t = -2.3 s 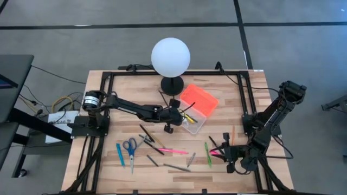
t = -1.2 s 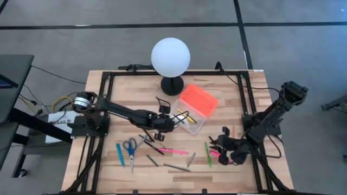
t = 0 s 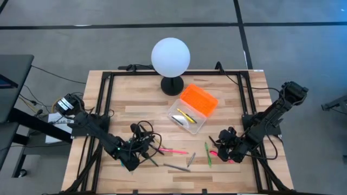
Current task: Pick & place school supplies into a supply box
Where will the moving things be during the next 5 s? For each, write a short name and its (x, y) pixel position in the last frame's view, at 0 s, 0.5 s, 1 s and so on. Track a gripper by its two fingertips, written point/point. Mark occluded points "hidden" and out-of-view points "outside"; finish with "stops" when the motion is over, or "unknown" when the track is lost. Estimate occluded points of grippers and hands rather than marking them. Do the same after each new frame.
black pen: (216, 145) (216, 145) (216, 145) (216, 145) (216, 145) (216, 145) (213, 144) (205, 139) hidden hidden (188, 111)
robot's right gripper: (215, 145)/(216, 142) (214, 144)/(216, 141) (218, 147)/(219, 144) (220, 148)/(221, 145) (220, 146)/(221, 144) (220, 145)/(220, 144) (217, 143)/(217, 142) (206, 140)/(206, 140) (190, 119)/(190, 118) (188, 113)/(188, 112) (188, 112)/(189, 110)

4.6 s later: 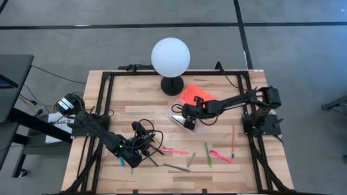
tan pen: (156, 139) (156, 139) (156, 139) (156, 139) (156, 139) (156, 139) (159, 135) (161, 131) (161, 129) stops
robot's left gripper: (154, 130)/(155, 133) (154, 130)/(155, 134) (153, 133)/(154, 137) (160, 141)/(159, 145) (160, 138)/(159, 142) (160, 139)/(159, 143) (160, 133)/(159, 137) (157, 128)/(156, 131) (154, 126)/(154, 128) stops
robot's right gripper: (188, 112)/(188, 112) (187, 112)/(189, 109) (193, 117)/(194, 112) (200, 134)/(201, 129) (207, 150)/(207, 145) (213, 157)/(212, 152) (210, 155)/(210, 150) (208, 156)/(208, 151) stops

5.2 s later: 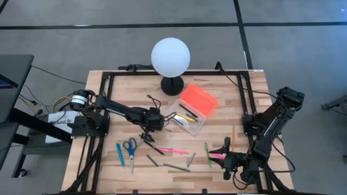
tan pen: (161, 128) (167, 125) (179, 120) (182, 119) (185, 117) stops
robot's left gripper: (154, 125)/(154, 126) (162, 127)/(162, 127) (178, 115)/(178, 116) (183, 113)/(183, 113) (183, 110)/(183, 112) (183, 113)/(183, 116) (175, 125)/(174, 127) (164, 128)/(163, 129) (157, 131)/(157, 132) stops
robot's right gripper: (209, 158)/(209, 153) (209, 158)/(209, 153) (209, 158)/(209, 153) (209, 158)/(209, 152) (209, 157)/(210, 152) (208, 152)/(208, 147) (208, 140)/(209, 136) (213, 140)/(215, 136) (220, 138)/(223, 135) (228, 138)/(232, 137) (232, 138)/(237, 137)

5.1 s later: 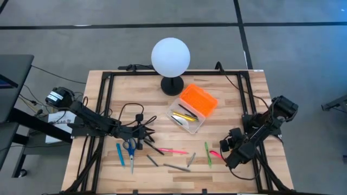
orange pencil: (233, 141) (233, 141) (231, 143) (228, 144) (228, 145) (228, 145) (228, 145) (226, 144) (217, 139) (201, 130) (194, 121)
robot's right gripper: (233, 139)/(238, 138) (233, 140)/(235, 140) (231, 142)/(232, 141) (224, 147)/(224, 146) (220, 147)/(220, 146) (220, 148)/(221, 146) (222, 148)/(222, 148) (225, 146)/(225, 146) (227, 140)/(227, 140) (202, 123)/(202, 123) (192, 110)/(192, 110)

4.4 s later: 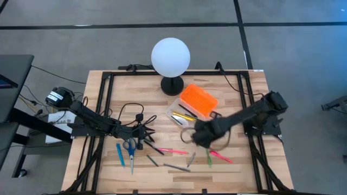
orange pencil: (202, 132) (195, 123) (188, 114) stops
blue-handled scissors: (131, 153) (131, 153) (131, 153) (131, 153) (131, 153) (131, 153) (131, 153) (131, 153) (131, 153) (133, 149) (134, 141)
robot's left gripper: (155, 131)/(155, 132) (155, 131)/(155, 132) (155, 130)/(155, 132) (155, 130)/(155, 132) (153, 131)/(153, 132) (152, 135)/(152, 137) (146, 142)/(146, 143) (132, 143)/(133, 144) (129, 146)/(130, 146) (132, 141)/(133, 142) (134, 130)/(135, 130)
robot's right gripper: (207, 127)/(207, 127) (194, 112)/(194, 112) (187, 109)/(187, 109) (185, 114)/(186, 112) (186, 112)/(187, 109) (202, 119)/(203, 115) (204, 127)/(205, 124) (208, 135)/(208, 131) (209, 138)/(209, 135) stops

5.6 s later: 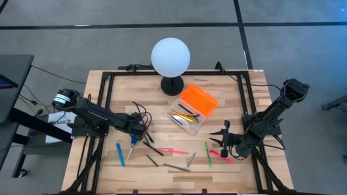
blue-handled scissors: (134, 141) (134, 143) (133, 144) (133, 144) (132, 140) (131, 131) (137, 130) (139, 132) (138, 131) (138, 130) (137, 128)
black marker: (147, 133) (147, 133) (147, 133) (147, 133) (147, 133) (147, 133) (152, 136) (156, 136) stops
robot's left gripper: (134, 127)/(135, 128) (138, 128)/(139, 128) (134, 138)/(134, 138) (136, 141)/(136, 142) (132, 134)/(132, 134) (132, 126)/(132, 126) (142, 128)/(142, 128) (143, 129)/(143, 129) (142, 122)/(143, 125) stops

